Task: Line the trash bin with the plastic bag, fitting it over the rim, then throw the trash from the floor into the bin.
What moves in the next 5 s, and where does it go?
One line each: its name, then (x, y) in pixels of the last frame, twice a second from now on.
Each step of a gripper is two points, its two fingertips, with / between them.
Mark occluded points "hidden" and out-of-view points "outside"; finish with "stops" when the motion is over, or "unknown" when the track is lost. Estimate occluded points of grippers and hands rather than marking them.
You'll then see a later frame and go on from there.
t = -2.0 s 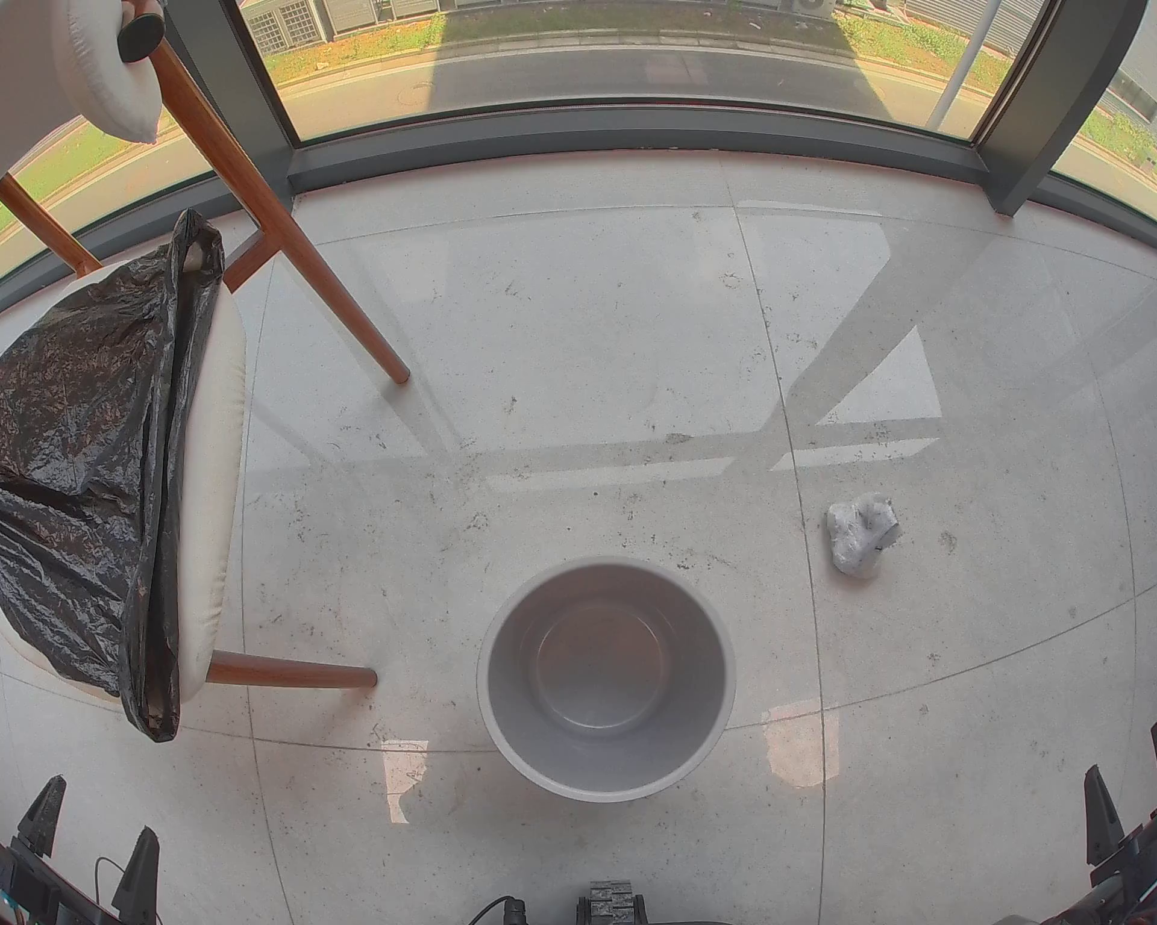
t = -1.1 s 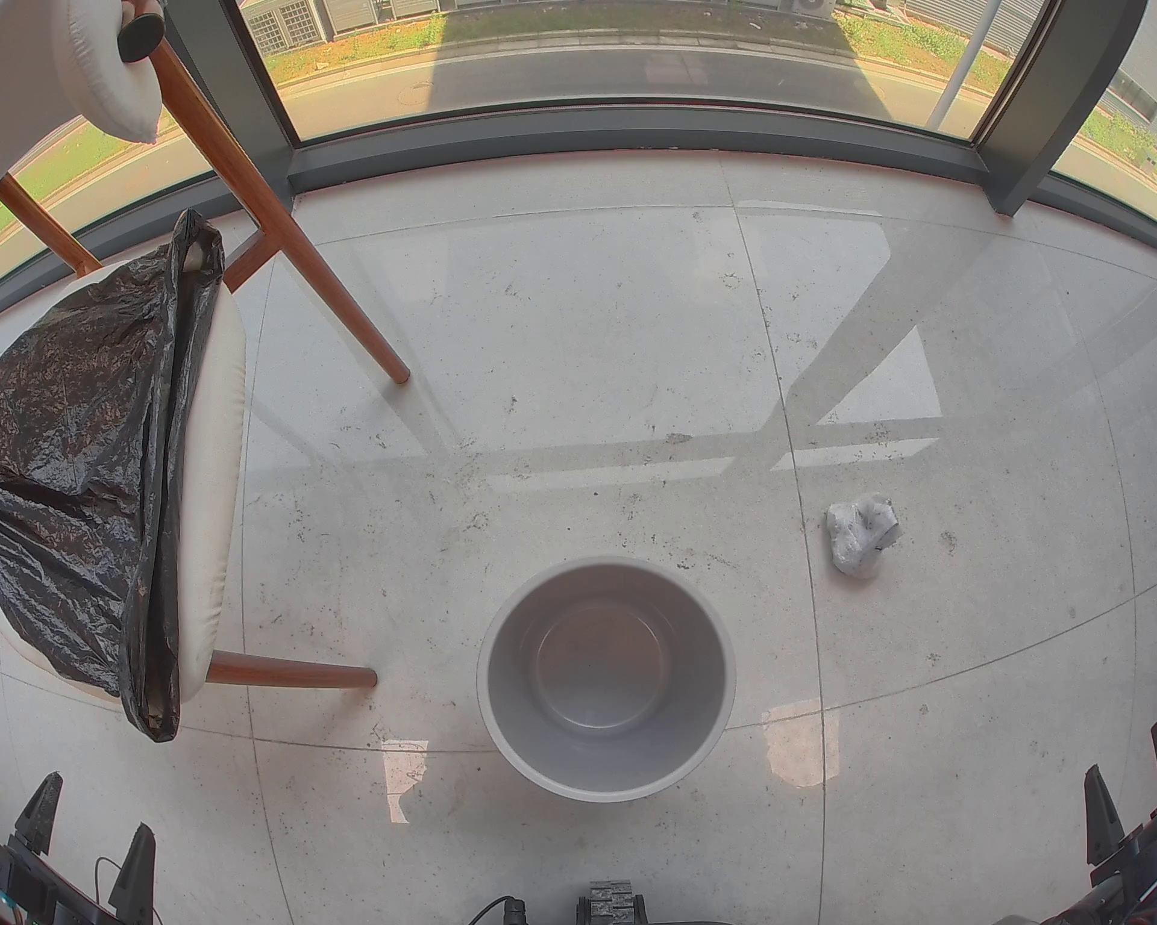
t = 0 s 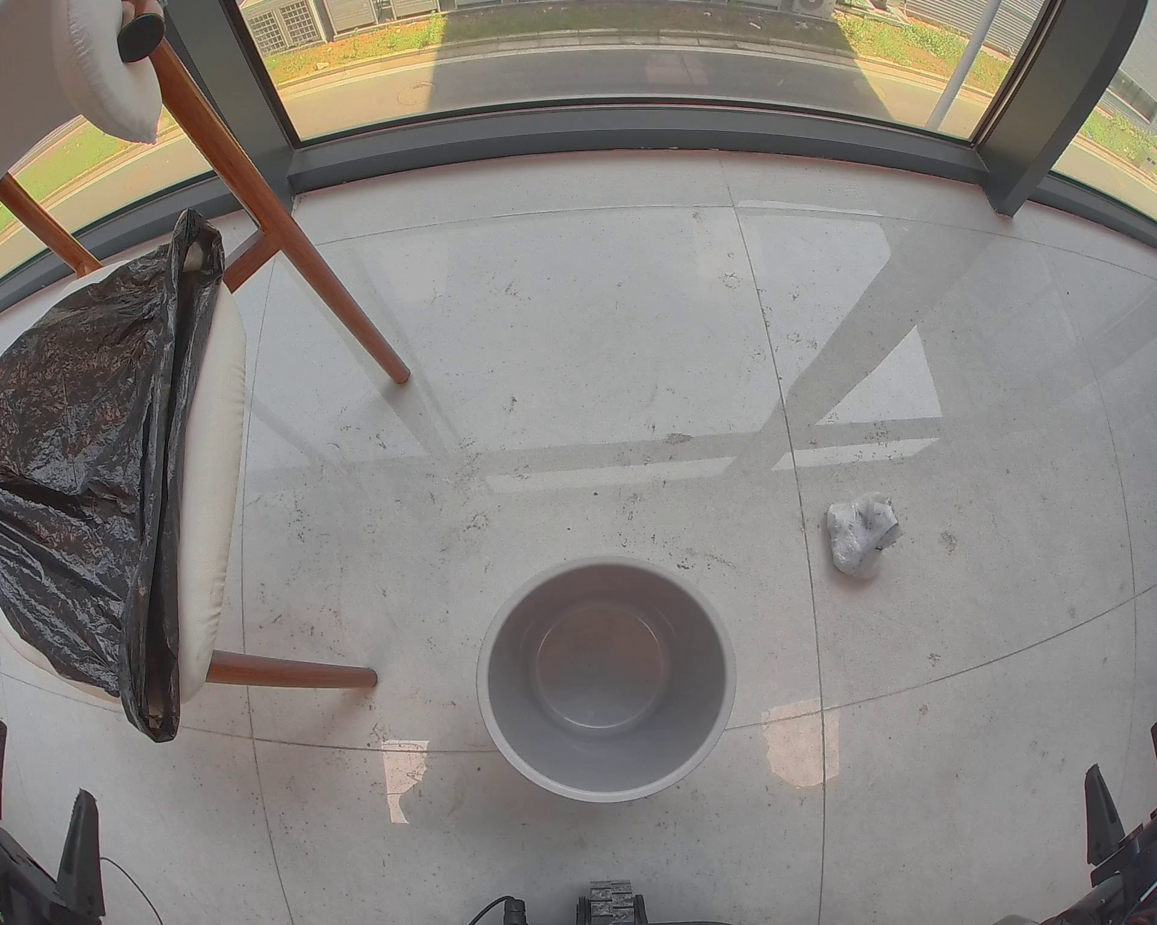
black plastic bag: (103, 466) (103, 466) (103, 466) (103, 466) (103, 466) (103, 466) (107, 469) (118, 482) (139, 528) (221, 515) (365, 515)
robot's left gripper: (1, 725)/(81, 786) outside/(63, 785) outside/(65, 604) (60, 479)/(137, 505) (87, 420)/(173, 431) (125, 426)/(213, 438) (157, 436)/(208, 443) (184, 476)/(192, 478) (204, 479)/(209, 478) (302, 514)/(306, 516) (468, 643)/(474, 654)

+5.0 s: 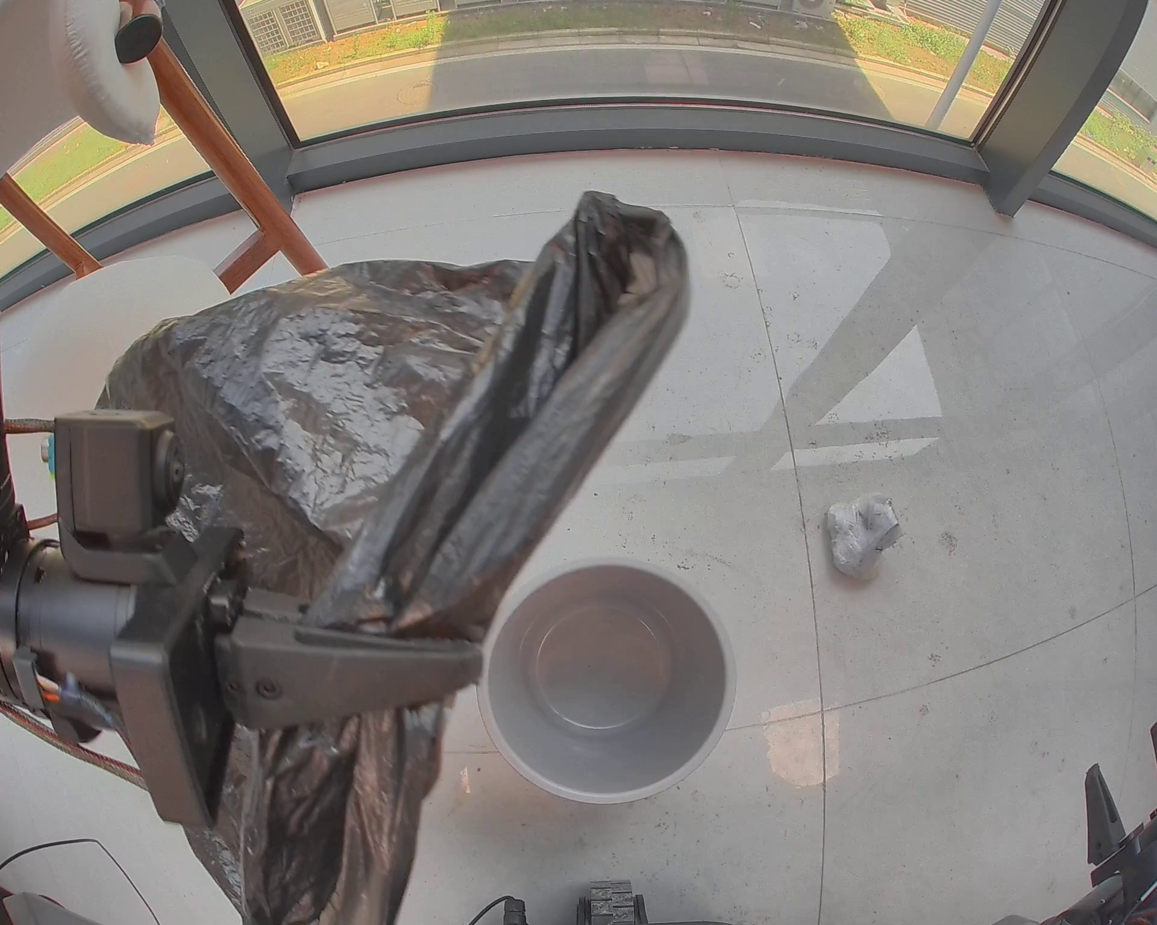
black plastic bag: (365, 515) (582, 640) (732, 792) (682, 758) (611, 706) (554, 657) (504, 617) (451, 612) (449, 658) (518, 652) (562, 662)
robot's left gripper: (468, 643)/(474, 654) (647, 860)/(654, 877) outside (641, 820)/(647, 832) (621, 650)/(629, 659) (534, 563)/(540, 569) (454, 506)/(459, 510) (406, 523)/(410, 528) (426, 634)/(430, 642) (533, 616)/(539, 624) (580, 629)/(587, 636)

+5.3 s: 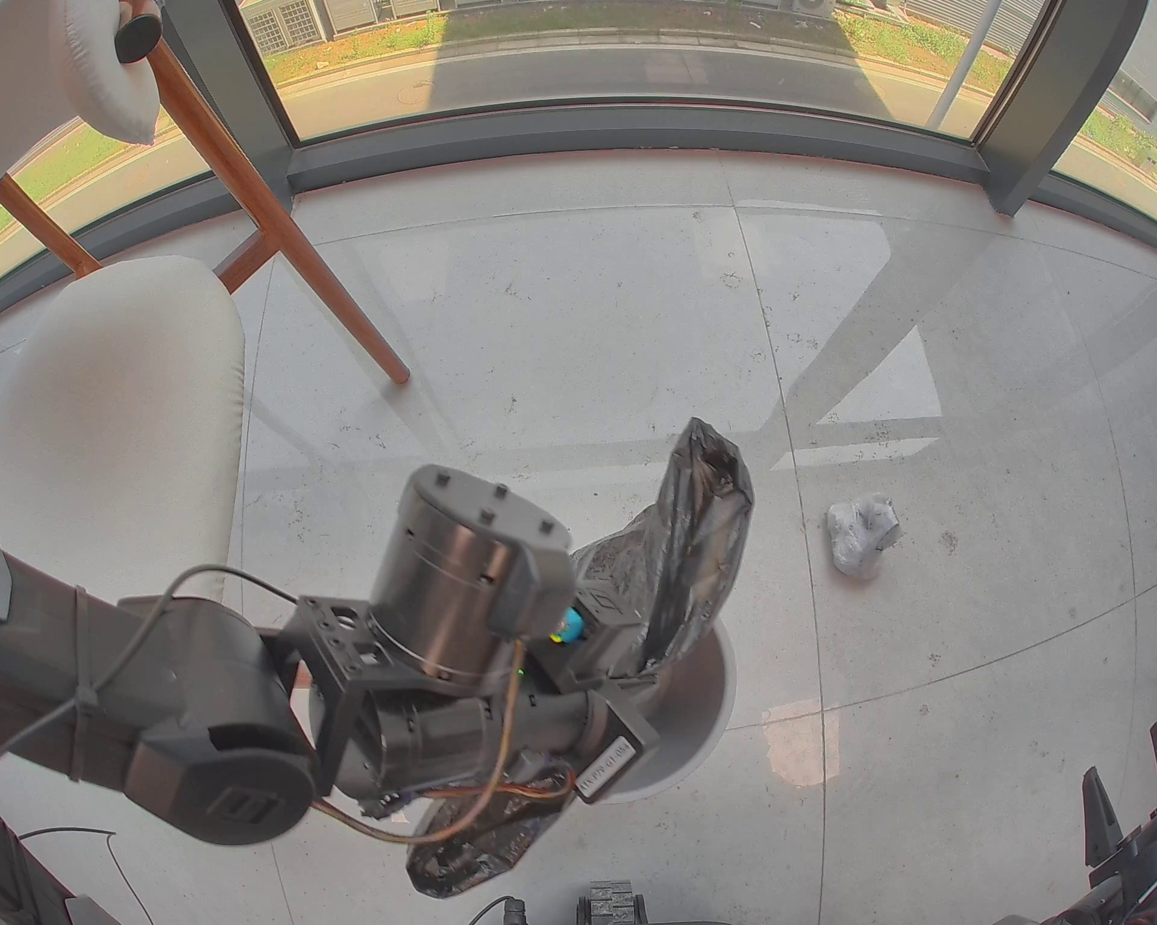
black plastic bag: (588, 668) (638, 692) (629, 694) (625, 696) (628, 696) (629, 699) (634, 695) (642, 682) (642, 672) (644, 674) (653, 681)
robot's left gripper: (639, 672)/(646, 680) (677, 719)/(684, 726) (655, 721)/(663, 728) (657, 723)/(665, 731) (660, 729)/(668, 736) (670, 720)/(677, 727) (637, 712)/(704, 774) (596, 697)/(698, 786) (578, 675)/(676, 750) (626, 713)/(639, 722) (619, 691)/(624, 693)
robot's right gripper: (1090, 774)/(1152, 733) outside (974, 651)/(1006, 640) (778, 649)/(846, 649) (710, 580)/(792, 591) (744, 605)/(748, 605) (730, 620)/(734, 620) (720, 596)/(724, 596) (721, 587)/(724, 587) (729, 585)/(732, 585) (751, 619)/(755, 619)

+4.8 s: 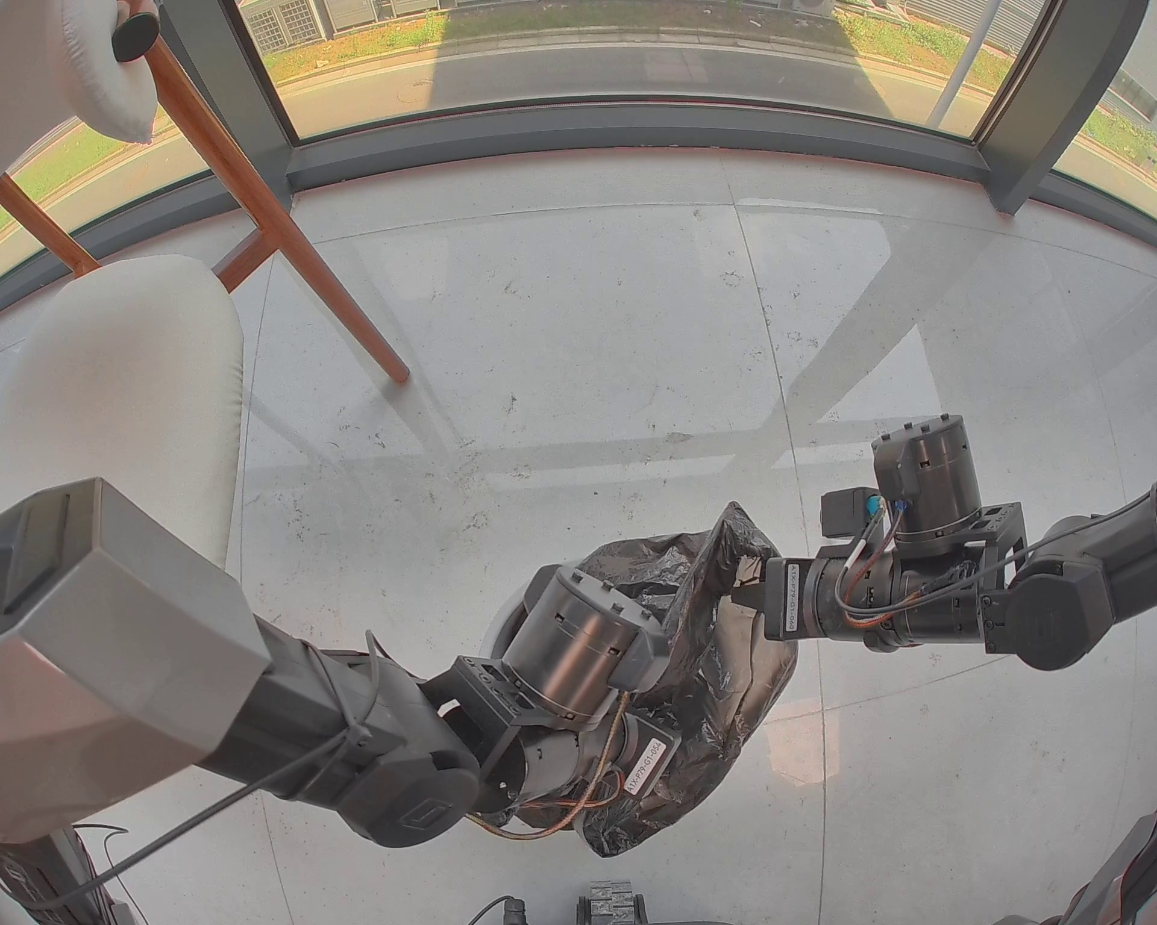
black plastic bag: (645, 676) (657, 680) (662, 677) (662, 675) (663, 673) (661, 668) (660, 671) (650, 672) (636, 670) (631, 662) (618, 653)
robot's left gripper: (634, 710)/(638, 713) (598, 665)/(604, 667) (601, 692)/(624, 703) (612, 667)/(723, 721) (637, 698)/(738, 750) (636, 683)/(732, 728) (664, 687)/(677, 692) (660, 677)/(664, 679) (613, 607)/(618, 608) (600, 583)/(605, 585) (533, 555)/(538, 556)
robot's right gripper: (735, 600)/(739, 600) (790, 630)/(794, 629) (787, 606)/(791, 605) (783, 611)/(786, 610) (781, 608)/(784, 607) (780, 601)/(783, 600) (780, 599)/(784, 598) (793, 605)/(796, 604) (781, 569)/(785, 568) (721, 588)/(777, 544) (778, 613)/(821, 558)

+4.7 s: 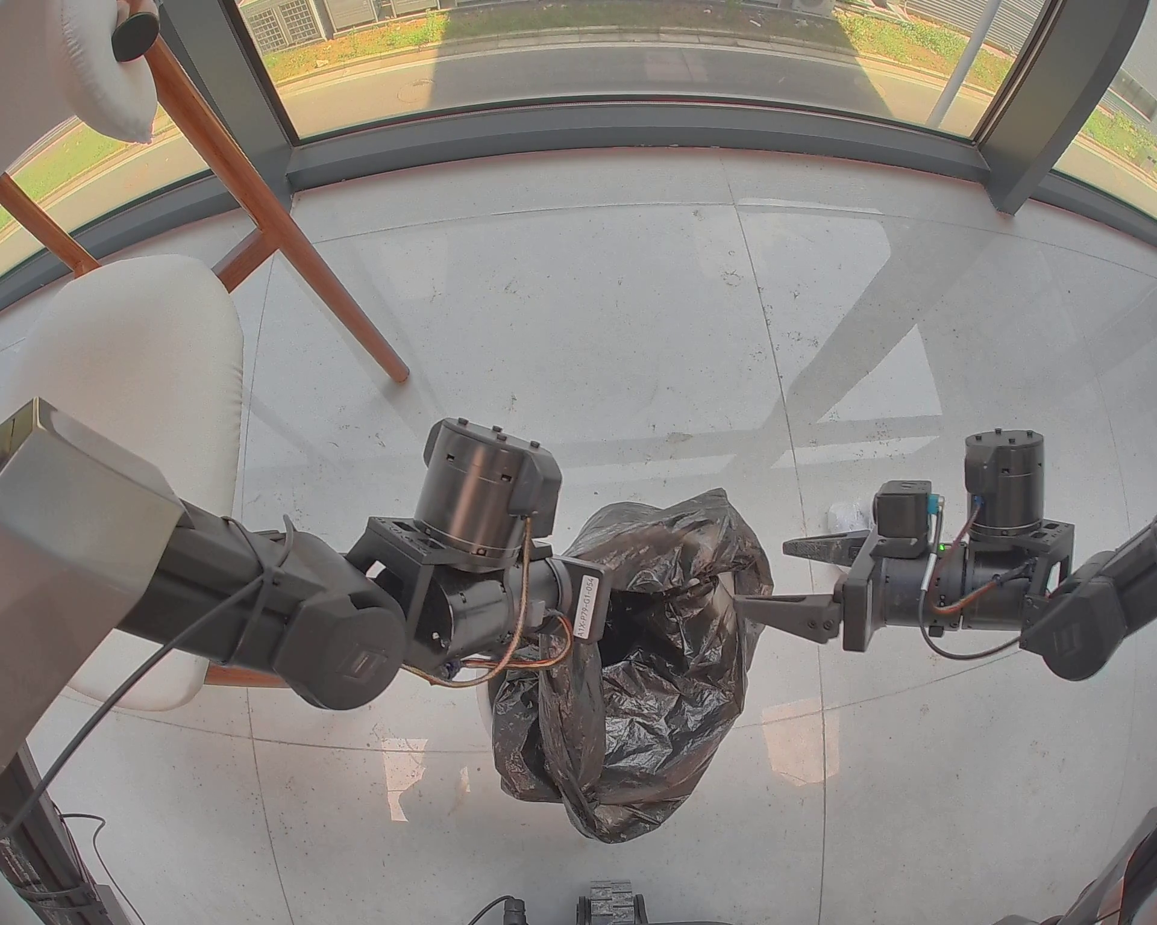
black plastic bag: (627, 659) (611, 649) (615, 656) (615, 656) (615, 656) (616, 656) (604, 653) (589, 650) (596, 654) stops
robot's left gripper: (575, 573)/(580, 575) (506, 542)/(511, 542) (441, 549)/(528, 568) (449, 614)/(550, 652) (488, 666)/(592, 705) (557, 692)/(571, 697) (508, 671)/(512, 673) (424, 652)/(429, 653) (389, 668)/(487, 705) (451, 701)/(559, 726) (482, 749)/(589, 725)
robot's right gripper: (738, 607)/(786, 555) (792, 604)/(835, 549) (807, 626)/(850, 569) (818, 642)/(861, 583) (819, 649)/(861, 590) (823, 647)/(865, 590) (826, 644)/(869, 587) (827, 638)/(869, 581) (827, 647)/(870, 590) (830, 650)/(872, 594) (831, 665)/(874, 609)

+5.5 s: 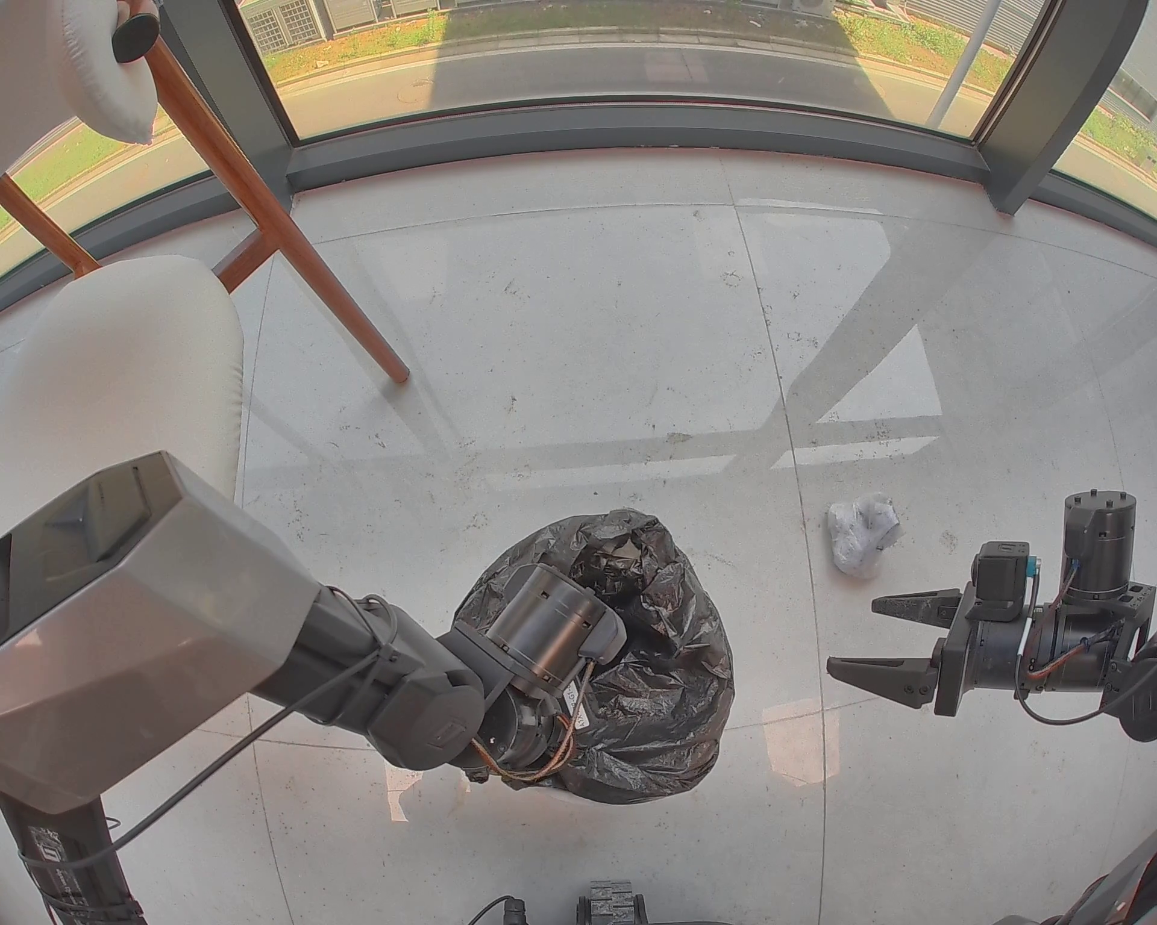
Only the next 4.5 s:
black plastic bag: (595, 659) (596, 666) (598, 672) (598, 676) (598, 676) (598, 676) (595, 644) (592, 605) (572, 584) (564, 590)
robot's left gripper: (493, 732)/(578, 703) (502, 751)/(507, 750) (447, 774)/(452, 773) (384, 791)/(489, 769) (349, 790)/(456, 765) (322, 686)/(428, 693) (294, 675)/(390, 685) (262, 619)/(351, 613) (324, 684)/(411, 669) (386, 717)/(467, 688)
robot's right gripper: (831, 669)/(874, 613) (833, 669)/(876, 613) (835, 666)/(878, 611) (841, 665)/(883, 612) (887, 633)/(931, 595) (943, 635)/(988, 612) (947, 631)/(992, 609) (939, 579)/(984, 561) (924, 584)/(970, 567) (923, 589)/(969, 571)

